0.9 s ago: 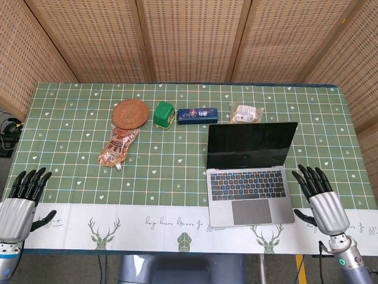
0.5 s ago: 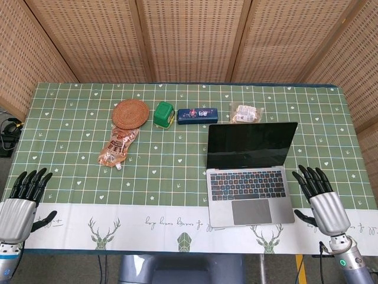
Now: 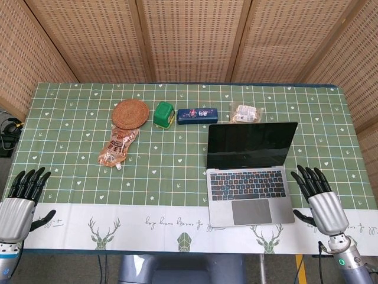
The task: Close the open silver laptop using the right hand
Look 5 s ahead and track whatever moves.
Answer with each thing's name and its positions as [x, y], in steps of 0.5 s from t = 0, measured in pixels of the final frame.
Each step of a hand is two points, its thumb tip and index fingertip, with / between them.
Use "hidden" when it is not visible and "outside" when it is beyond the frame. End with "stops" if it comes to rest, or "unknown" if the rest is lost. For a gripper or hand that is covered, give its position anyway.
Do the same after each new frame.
silver laptop: [249, 174] [249, 174] [249, 174] [249, 174] [249, 175] [249, 179] [249, 184] [249, 188] [250, 193] [250, 195] [251, 196]
left robot hand: [54, 211]/[49, 173] [53, 209]/[47, 171] [52, 207]/[47, 169] [52, 206]/[46, 167] [53, 206]/[48, 168] [54, 208]/[49, 169] [54, 209]/[50, 171] [56, 212]/[53, 173] [57, 214]/[55, 176] [59, 216]/[57, 178] [60, 217]/[59, 179]
right robot hand: [295, 211]/[292, 173] [280, 180]/[275, 143] [272, 151]/[262, 120] [264, 135]/[253, 112] [264, 134]/[257, 120] [261, 137]/[256, 124] [259, 142]/[254, 129] [261, 150]/[256, 136] [266, 162]/[260, 147] [272, 173]/[267, 157] [275, 185]/[270, 171]

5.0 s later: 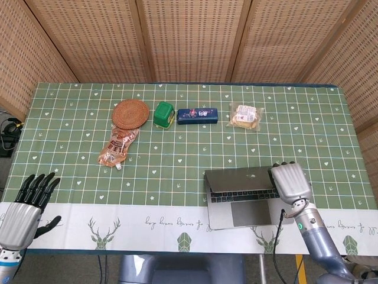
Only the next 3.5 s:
right robot hand: [275, 185]/[270, 171] [270, 198]/[264, 183] [268, 204]/[263, 190] [266, 209]/[260, 196] [264, 212]/[259, 199] [263, 214]/[257, 201] [262, 214]/[256, 202] [262, 206]/[250, 172]

